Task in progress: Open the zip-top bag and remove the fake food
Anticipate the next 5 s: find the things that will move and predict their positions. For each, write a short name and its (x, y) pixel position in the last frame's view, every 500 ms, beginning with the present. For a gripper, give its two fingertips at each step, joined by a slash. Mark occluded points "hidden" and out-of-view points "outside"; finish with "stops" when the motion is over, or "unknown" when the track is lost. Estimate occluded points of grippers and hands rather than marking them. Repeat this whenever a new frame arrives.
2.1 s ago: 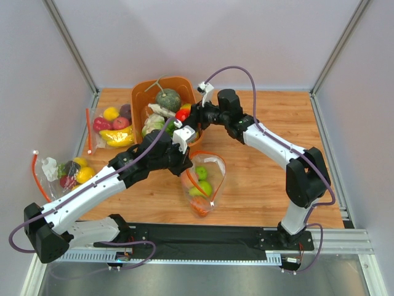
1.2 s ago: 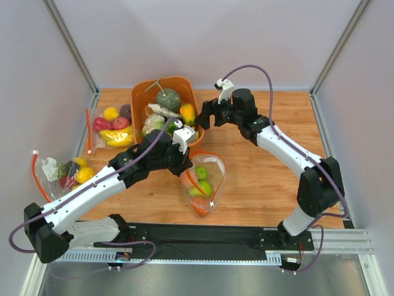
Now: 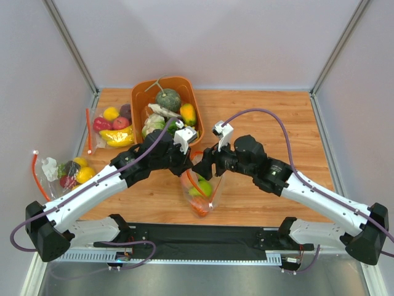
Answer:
clear zip-top bag with orange zipper: (203, 182) (204, 183) (202, 184) (198, 186) (197, 186) (200, 186) (206, 185) (212, 184) (216, 182) (213, 176) (214, 176)
yellow-green pear: (202, 189) (202, 189) (201, 189) (201, 189) hidden hidden (211, 182) (210, 179) (207, 174) (203, 170) (197, 170)
pink-orange peach: (190, 179) (189, 179) (188, 180) (189, 181) hidden (188, 184) (200, 188) (208, 192) (212, 192) (213, 187) (212, 186)
small orange pumpkin: (201, 206) (201, 206) (201, 206) (198, 205) (197, 204) (201, 205) (209, 204) (217, 205) (222, 205) (222, 198) (222, 199)
robot's right gripper: (192, 168)/(203, 159) (199, 176)/(208, 171) (192, 193)/(206, 186) (187, 194)/(204, 185) (184, 190)/(201, 182) (191, 187)/(205, 181) (198, 182)/(212, 177) (200, 177)/(213, 173) (199, 172)/(211, 169) (194, 170)/(207, 164) (191, 169)/(202, 162)

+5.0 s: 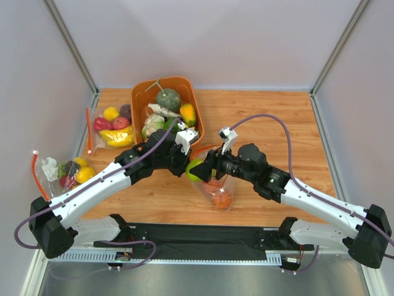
yellow-green pear: (196, 170) (196, 168) (217, 135) (228, 102) (200, 101) (177, 102) (173, 106) stops
pink-orange peach: (212, 186) (211, 184) (210, 185) (209, 186) (209, 187) (207, 188) (205, 188) stops
small orange pumpkin: (222, 199) (222, 199) (222, 199) (222, 199) (222, 200) (220, 200) (216, 202) stops
robot's right gripper: (190, 169)/(201, 163) (192, 168)/(200, 160) (208, 142)/(218, 132) (223, 99)/(235, 97) (191, 100)/(203, 97) (171, 98)/(182, 94) (165, 102)/(180, 97) (173, 94)/(190, 90) (210, 94)/(229, 93) (215, 142)/(231, 132) (200, 164)/(210, 156)

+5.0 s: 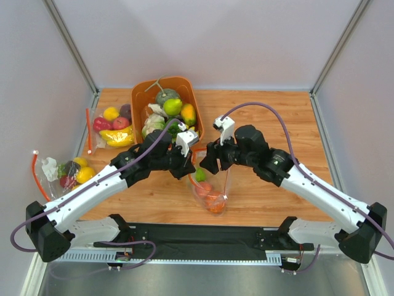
clear zip-top bag with orange zipper: (210, 180) (210, 181) (207, 186) (205, 188) (203, 190) (201, 192) (204, 188) (207, 184) (206, 182) stops
small orange pumpkin: (215, 203) (215, 203) (209, 206) (206, 206) (205, 205) (204, 204) hidden (215, 198) (213, 196) (208, 191) (206, 189)
robot's left gripper: (195, 170)/(195, 170) (195, 170)/(195, 170) (194, 170)/(194, 170) (191, 175)/(191, 175) (188, 178)/(188, 178) stops
robot's right gripper: (200, 164)/(211, 155) (202, 173)/(212, 166) (204, 194)/(215, 187) (198, 204)/(212, 195) (192, 208)/(208, 198) (192, 206)/(207, 199) (213, 187)/(214, 187) (210, 182)/(213, 181) (196, 185)/(212, 179) (187, 182)/(204, 176) (186, 180)/(197, 175)

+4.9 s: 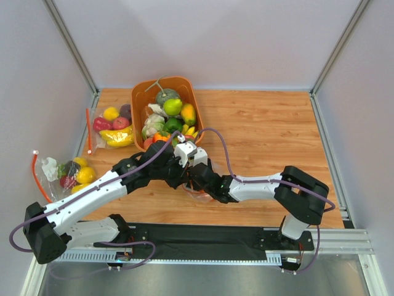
red-orange bell pepper: (162, 139) (162, 139) (162, 139) (162, 139) (162, 139) (162, 139) (153, 141) (150, 142) stops
pink-orange peach: hidden hidden hidden hidden (200, 123) hidden (191, 130) stops
robot's right gripper: (184, 181)/(199, 175) (189, 178)/(200, 173) (196, 172)/(208, 167) (217, 157)/(230, 155) (203, 123)/(215, 121) (186, 124)/(197, 121) (181, 128)/(195, 122) (185, 122)/(202, 115) (207, 106)/(226, 101) (218, 141)/(234, 136) (201, 176)/(212, 165)

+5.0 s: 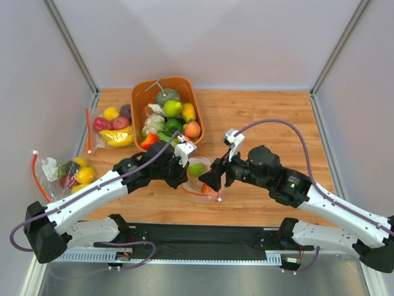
clear zip-top bag with orange zipper: (205, 179) (205, 180) (205, 180) (205, 181) (206, 185) (206, 189) (207, 196) (210, 187) (208, 181) (207, 179) (206, 179)
small orange pumpkin: (211, 189) (211, 189) (211, 189) (211, 189) (212, 195) (214, 201) (211, 209) hidden (206, 174) (209, 177) (217, 172)
robot's right gripper: (199, 178)/(210, 166) (188, 184)/(199, 176) (198, 180)/(210, 175) (199, 185)/(211, 180) (202, 191)/(216, 184) (203, 199)/(218, 190) (205, 207)/(215, 202) (209, 189)/(222, 184) (200, 168)/(214, 165) (191, 176)/(204, 172) (208, 166)/(220, 161)

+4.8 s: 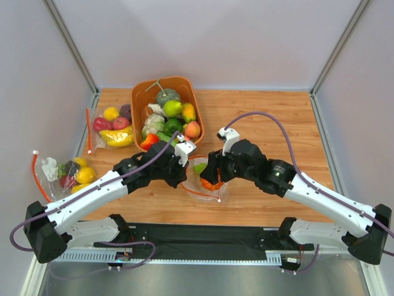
small orange pumpkin: (212, 181) (222, 151) (196, 115) (170, 115) (157, 122) (147, 128) stops
robot's right gripper: (203, 174)/(215, 168) (216, 143)/(229, 140) (187, 102)/(199, 100) (158, 109)/(169, 105) (152, 109)/(169, 104) (160, 104)/(178, 97) (200, 112)/(220, 104) (205, 163)/(216, 154) (189, 182)/(199, 173) (192, 175)/(205, 168) (189, 178)/(200, 172)

